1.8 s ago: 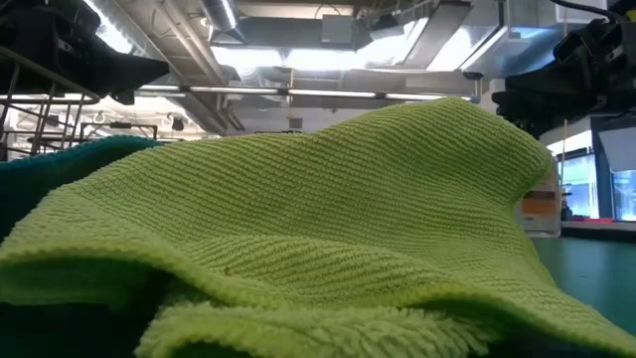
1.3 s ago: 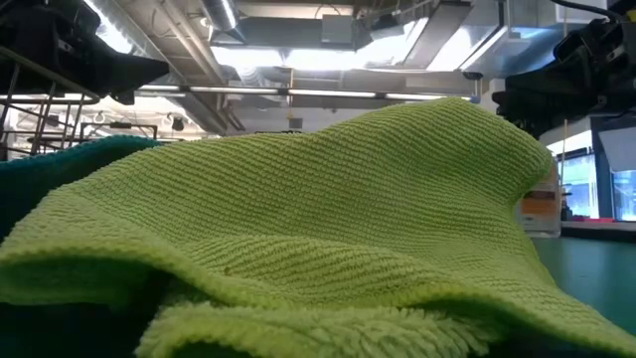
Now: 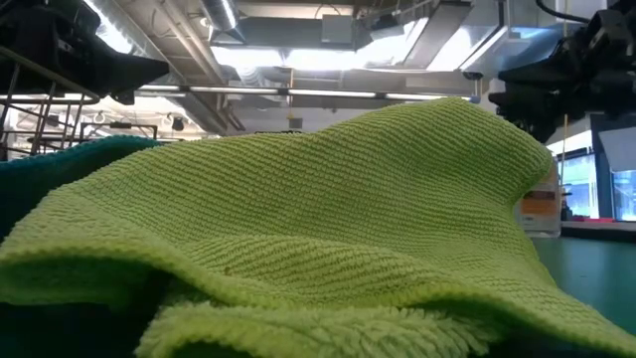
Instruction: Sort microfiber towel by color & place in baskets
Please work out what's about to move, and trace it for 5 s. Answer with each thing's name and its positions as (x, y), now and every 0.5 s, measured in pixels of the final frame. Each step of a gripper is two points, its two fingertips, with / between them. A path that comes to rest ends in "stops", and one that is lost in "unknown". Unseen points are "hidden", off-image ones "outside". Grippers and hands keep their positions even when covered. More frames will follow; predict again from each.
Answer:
teal microfiber towel: hidden hidden hidden hidden hidden hidden hidden hidden (393, 115) (412, 45) (508, 49)
robot's right gripper: (499, 73)/(489, 94) (499, 7)/(483, 38) (437, 86)/(438, 98) (406, 140)/(413, 139) (410, 184)/(416, 182) (409, 187)/(410, 187) (409, 186)/(409, 186) (397, 141)/(397, 141) (397, 44)/(397, 44) outside outside

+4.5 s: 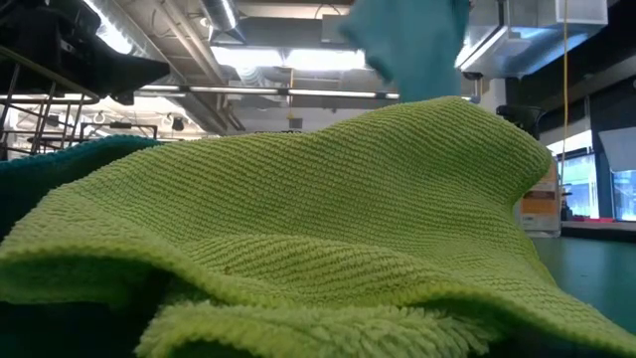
teal microfiber towel: (412, 45) (508, 49) (581, 21) hidden hidden hidden hidden hidden hidden hidden hidden
robot's left gripper: (169, 69)/(169, 69) (170, 70)/(170, 70) (170, 70)/(170, 70) (170, 70)/(170, 70) (170, 70)/(170, 70) (170, 70)/(170, 70) (170, 70)/(170, 70) (170, 70)/(170, 70) (170, 70)/(170, 70) (164, 32)/(163, 31) (165, 16)/(157, 2)

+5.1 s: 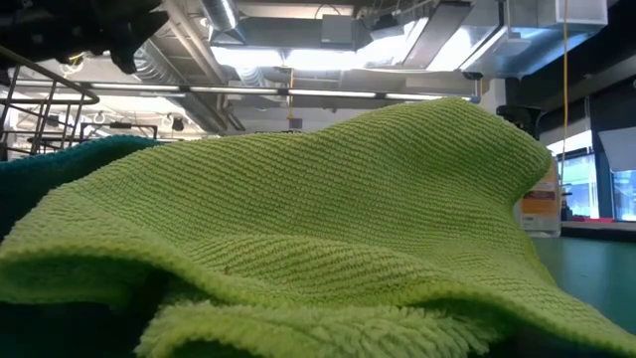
pale green microfiber towel: hidden hidden hidden hidden hidden hidden hidden hidden (237, 121) (223, 103) (200, 74)
dark teal microfiber towel: (60, 187) (60, 187) (60, 187) (60, 187) (60, 187) (60, 187) (60, 187) (60, 187) (51, 200) (42, 211) (39, 215)
robot's left gripper: (170, 14)/(163, 0) (212, 48)/(207, 36) (224, 106)/(217, 98) (209, 181)/(196, 178) (216, 187)/(201, 185) (219, 189)/(202, 190) (196, 233)/(175, 236) (197, 221)/(196, 221) (257, 115)/(257, 115) (254, 1)/(254, 1) outside
robot's right gripper: outside outside outside outside outside outside outside outside outside (468, 51)/(463, 47) (438, 73)/(434, 70)

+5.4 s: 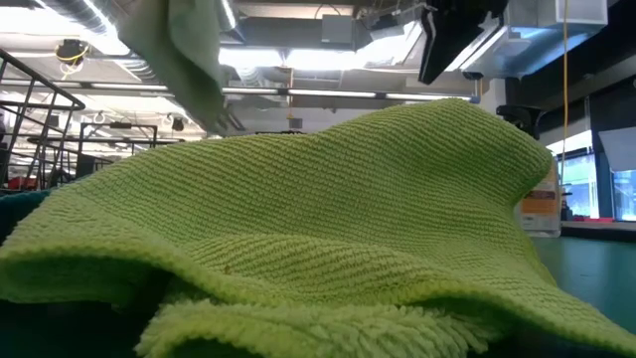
pale green microfiber towel: (182, 50) (167, 88) (153, 126) (140, 158) (134, 161) (128, 164) stops
robot's left gripper: outside (174, 33)/(174, 33) (162, 114)/(162, 114) (162, 123)/(164, 125) (170, 124)/(176, 126) (166, 92)/(172, 88) (188, 76)/(191, 68) (205, 64)/(206, 55) (212, 51)/(213, 41) (212, 48)/(212, 37) (220, 54)/(218, 44)
robot's right gripper: (424, 81)/(421, 80) (424, 83)/(420, 81) (424, 83)/(420, 81) (424, 83)/(420, 81) (424, 84)/(421, 83) (435, 107)/(433, 106) (433, 172)/(431, 169) (448, 219)/(444, 215) (465, 244)/(459, 238) (450, 236)/(449, 236) (412, 179)/(412, 179)

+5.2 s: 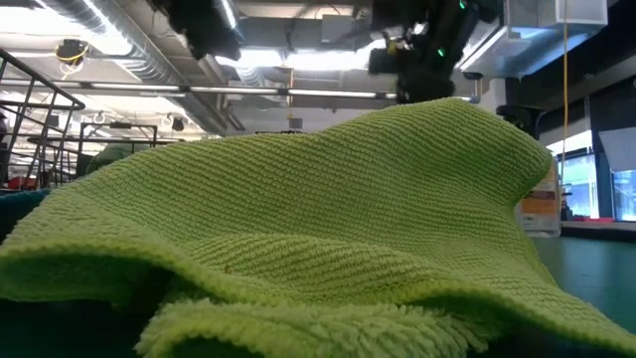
lime green microfiber towel: hidden (345, 127) (316, 99) (308, 95) (306, 92) (284, 72) (219, 36) (144, 86) (126, 100) (127, 105) (134, 121)
robot's left gripper: (242, 58)/(241, 49) (293, 67)/(294, 60) (304, 74)/(304, 69) (307, 69)/(307, 67) (306, 68)/(306, 68) (274, 14)/(275, 14) outside (153, 43)/(153, 43) (139, 60)/(141, 60) (141, 61)/(149, 64) (150, 87)/(157, 86)
robot's right gripper: (388, 145)/(388, 145) (348, 74)/(348, 74) (321, 37)/(321, 38) (317, 31)/(317, 31) (320, 36)/(323, 41) (350, 71)/(356, 73) stops

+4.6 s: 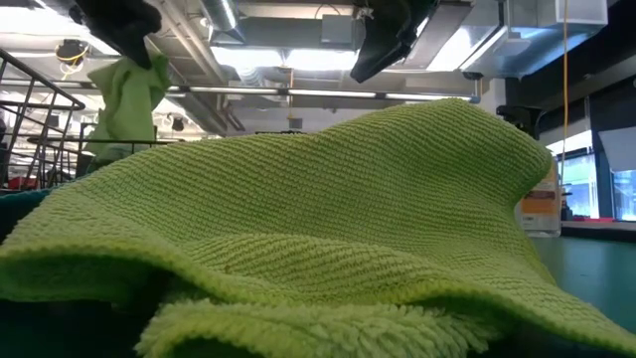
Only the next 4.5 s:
lime green microfiber towel: (127, 106) (135, 126) (137, 136) stops
robot's left gripper: (143, 62)/(151, 66) (148, 90)/(156, 90) (157, 90)/(165, 88) (206, 69)/(214, 63) (242, 131)/(249, 128) (264, 171)/(273, 170) (266, 195)/(275, 195) (280, 205)/(288, 205) (288, 202)/(288, 202) (299, 137)/(299, 137)
robot's right gripper: (353, 73)/(358, 77) (354, 73)/(358, 78) (356, 73)/(360, 79) (362, 78)/(365, 83) (364, 79)/(367, 84) (364, 79)/(367, 84) (364, 79)/(366, 84) (364, 79)/(366, 84) (383, 73)/(384, 79) (396, 88)/(396, 91)

